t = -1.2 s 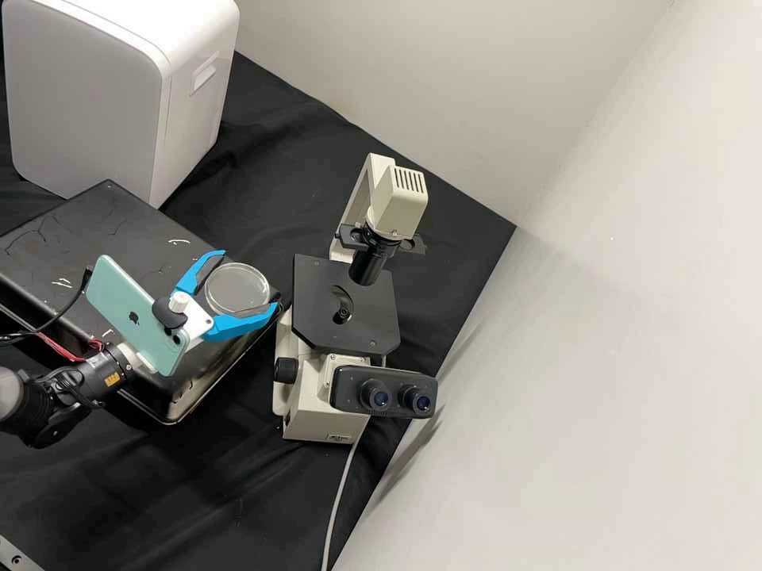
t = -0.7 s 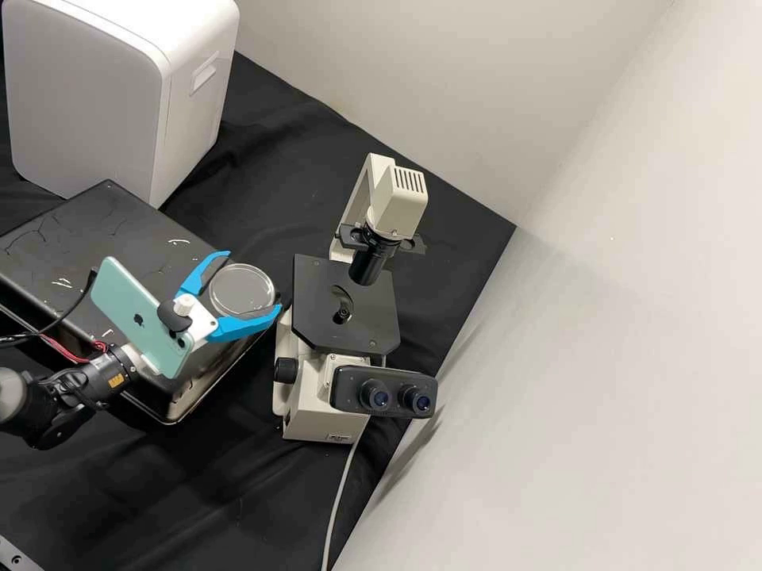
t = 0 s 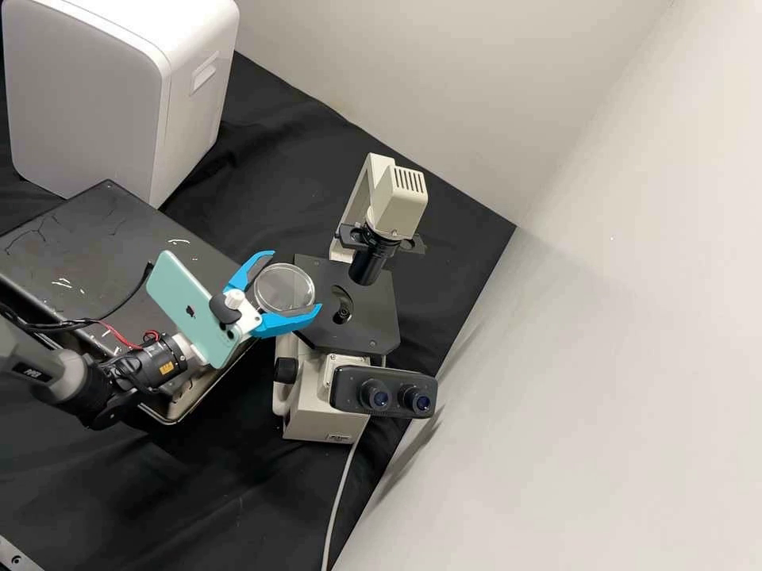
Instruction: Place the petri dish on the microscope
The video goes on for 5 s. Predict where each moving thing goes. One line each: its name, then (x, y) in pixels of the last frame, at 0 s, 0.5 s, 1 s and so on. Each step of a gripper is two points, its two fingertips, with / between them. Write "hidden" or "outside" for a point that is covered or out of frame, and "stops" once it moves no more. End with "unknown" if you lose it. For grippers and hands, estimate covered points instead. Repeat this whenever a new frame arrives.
clear round petri dish: (283, 290) (301, 295) (317, 294) (328, 291) (335, 286) (335, 285) (334, 283) (333, 283) (333, 288) stops
blue two-finger gripper: (274, 252)/(321, 305) (294, 257)/(336, 310) (309, 258)/(351, 309) (321, 256)/(361, 305) (326, 252)/(368, 300) (326, 251)/(368, 300) (325, 250)/(367, 298) (324, 249)/(367, 296) (326, 254)/(367, 302) stops

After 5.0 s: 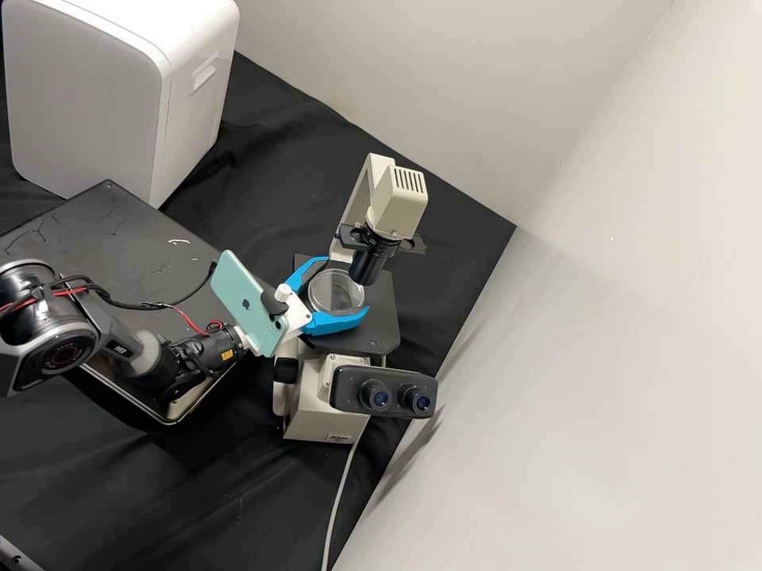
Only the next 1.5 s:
blue two-finger gripper: (329, 258)/(369, 307) (330, 260)/(370, 311) (324, 257)/(374, 320) (318, 255)/(376, 326)

